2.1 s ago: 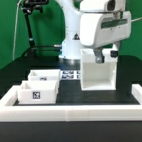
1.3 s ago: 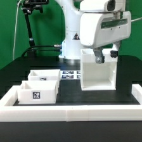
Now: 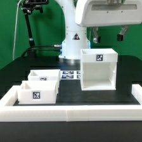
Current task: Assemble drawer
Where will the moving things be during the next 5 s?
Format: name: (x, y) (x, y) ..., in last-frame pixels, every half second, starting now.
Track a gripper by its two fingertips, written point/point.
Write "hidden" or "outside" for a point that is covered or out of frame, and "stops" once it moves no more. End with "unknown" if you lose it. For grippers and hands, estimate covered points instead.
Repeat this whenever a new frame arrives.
white drawer cabinet: (99, 69) (99, 69) (99, 69) (99, 69) (99, 70) (99, 70) (99, 70) (98, 69) (97, 68) (98, 66) (97, 65)
robot gripper: (99, 43)/(119, 41) (100, 47)/(122, 44) (102, 48)/(123, 46) (104, 52)/(125, 51) (107, 53)/(123, 52) (111, 54)/(120, 53) (114, 54)/(118, 54) (113, 54)/(116, 54) (111, 54)/(114, 55) (110, 54)/(113, 55) (107, 52)/(109, 54)

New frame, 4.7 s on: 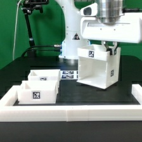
white drawer cabinet: (99, 66) (96, 65) (97, 65) (99, 69) (104, 70) (106, 71) (108, 72) (108, 73) (111, 74) (116, 75) (119, 77)
robot gripper: (109, 54)/(111, 55) (105, 51)/(108, 53) (105, 52)/(108, 53) (104, 55)/(107, 56) (106, 58)/(108, 59) (106, 59)/(109, 61) (107, 60)/(109, 62) (106, 61)/(108, 62) (109, 62)/(111, 63) (112, 62)/(113, 64) (116, 63)/(118, 65)

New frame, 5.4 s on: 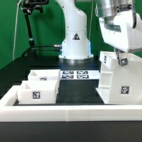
white drawer cabinet: (122, 79) (123, 79) (123, 80) (123, 80) (124, 81) (125, 82) (126, 83) (126, 83) (124, 84) stops
robot gripper: (120, 63)/(122, 65) (122, 63)/(124, 65) (122, 65)/(124, 67) (123, 66)/(125, 67) (124, 66)/(126, 67) (125, 66)/(128, 68) (127, 67)/(129, 68) (127, 67)/(130, 69) (125, 66)/(135, 70) (122, 63)/(136, 67) (110, 51)/(130, 50)

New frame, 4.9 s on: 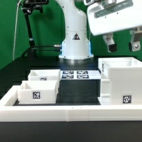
robot gripper: (113, 52)/(132, 51) (96, 48)/(120, 45) (89, 51)/(115, 49) (70, 57)/(99, 55) (58, 61)/(88, 59) (49, 66)/(78, 64) (39, 72)/(67, 70) (40, 76)/(67, 74) (40, 80)/(67, 79) (41, 85)/(67, 84) (42, 89)/(68, 89)

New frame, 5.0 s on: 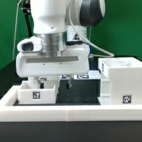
white drawer with knob: (38, 92) (38, 92) (38, 92) (39, 92) (40, 91) (41, 91) (41, 92) (43, 94) (48, 96) (54, 96) (59, 97)
robot gripper: (42, 89)/(68, 89) (51, 89)/(59, 89) (53, 89)/(57, 89) (53, 89)/(57, 89) (55, 88)/(59, 88) (56, 87)/(60, 87) (56, 87)/(59, 86) (56, 88)/(59, 86) (56, 88)/(58, 86) (56, 88)/(56, 86) (58, 88)/(58, 86)

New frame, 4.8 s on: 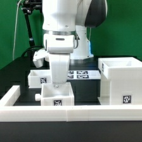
white drawer with knob: (57, 97) (62, 97) (73, 97) (78, 97) (81, 97) (85, 97) (86, 98) (86, 98) (85, 98) (84, 98) (83, 98)
robot gripper: (57, 88)/(57, 86) (61, 88)/(61, 86) (72, 88)/(72, 86) (77, 88)/(76, 87) (80, 88)/(80, 87) (83, 89)/(83, 87) (83, 90)/(82, 82) (79, 93)/(78, 81) (74, 95)/(74, 83) (74, 92)/(74, 85) (74, 90)/(74, 87)

